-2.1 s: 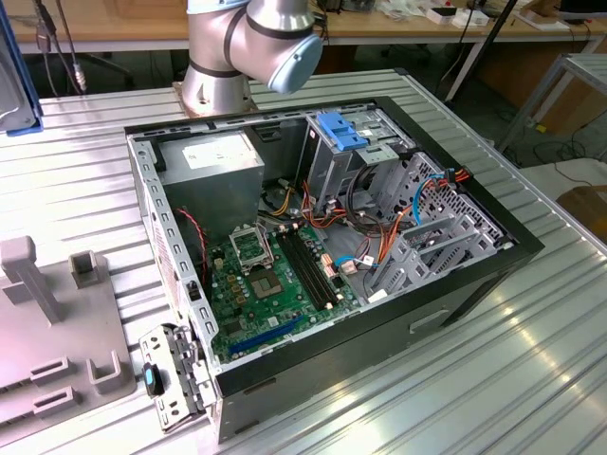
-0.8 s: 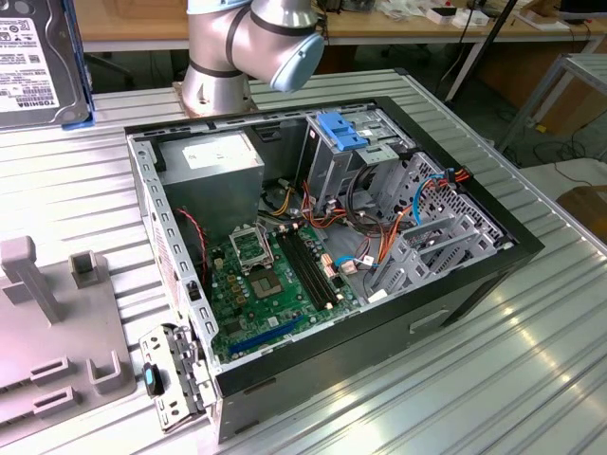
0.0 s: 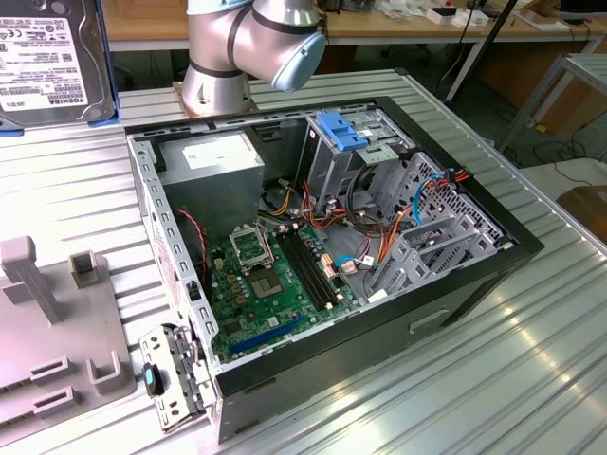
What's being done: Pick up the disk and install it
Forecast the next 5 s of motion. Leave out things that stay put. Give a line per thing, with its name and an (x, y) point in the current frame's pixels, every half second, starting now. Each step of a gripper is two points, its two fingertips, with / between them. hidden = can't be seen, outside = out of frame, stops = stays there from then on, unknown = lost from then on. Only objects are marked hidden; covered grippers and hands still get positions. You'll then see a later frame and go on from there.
hard disk in blue caddy: (43, 52) (62, 51) (82, 49) (101, 48) (120, 46) (137, 46) (154, 45) (168, 44) (179, 43) (190, 43) (219, 41)
gripper: outside outside outside outside outside outside outside outside outside/(151, 0) outside/(167, 1) outside/(199, 1)

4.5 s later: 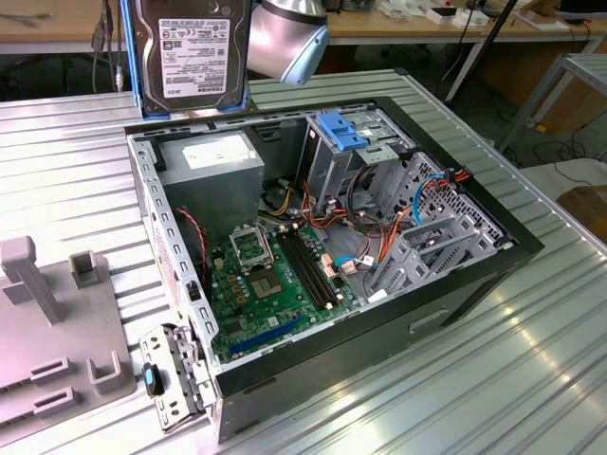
hard disk in blue caddy: (190, 43) (219, 41) (248, 39) (278, 39) (279, 39) (280, 39) (281, 39) (283, 41) (285, 44) (288, 46) (290, 49)
gripper: outside/(167, 1) outside/(199, 1) outside/(228, 4) outside/(263, 5) outside/(265, 5) outside/(265, 5) outside/(266, 7) outside/(268, 8) outside/(270, 11) (260, 0)/(272, 13) (263, 3)/(275, 17)

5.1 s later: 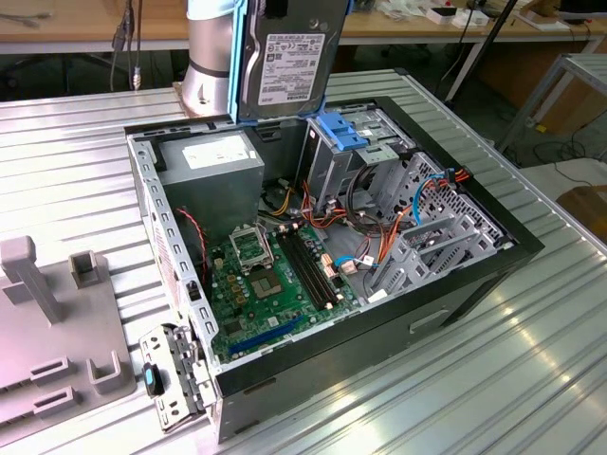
hard disk in blue caddy: (290, 49) (293, 51) (295, 54) (298, 56) (300, 58) (302, 60) (303, 63) (306, 65) (309, 67) (312, 70) (315, 74)
gripper: (263, 3)/(276, 17) (266, 6)/(278, 20) (268, 8)/(281, 23) (270, 10)/(283, 25) (272, 13)/(286, 27) (275, 15)/(288, 30) (277, 18)/(290, 33) (279, 20)/(293, 36) (281, 23)/(295, 38) (284, 26)/(298, 42) (289, 31)/(304, 48)

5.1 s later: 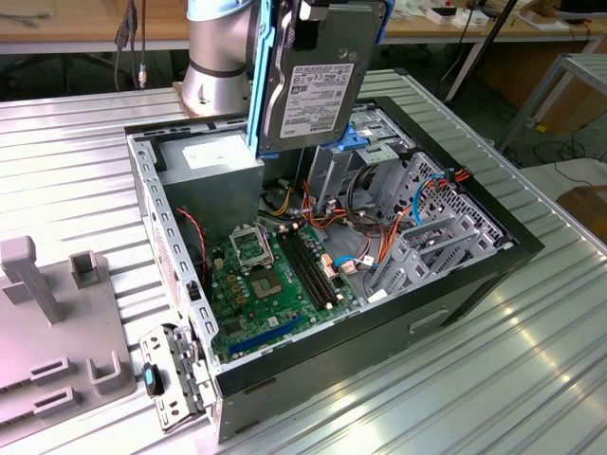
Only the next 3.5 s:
hard disk in blue caddy: (316, 75) (319, 78) (323, 81) (326, 84) (330, 89) (335, 95) (346, 100) (353, 103)
gripper: (290, 32)/(305, 49) (293, 36)/(308, 52) (298, 41)/(313, 58) (301, 45)/(317, 62) (304, 49)/(320, 67) (309, 56)/(326, 74) (318, 63)/(335, 82) (335, 65)/(353, 84)

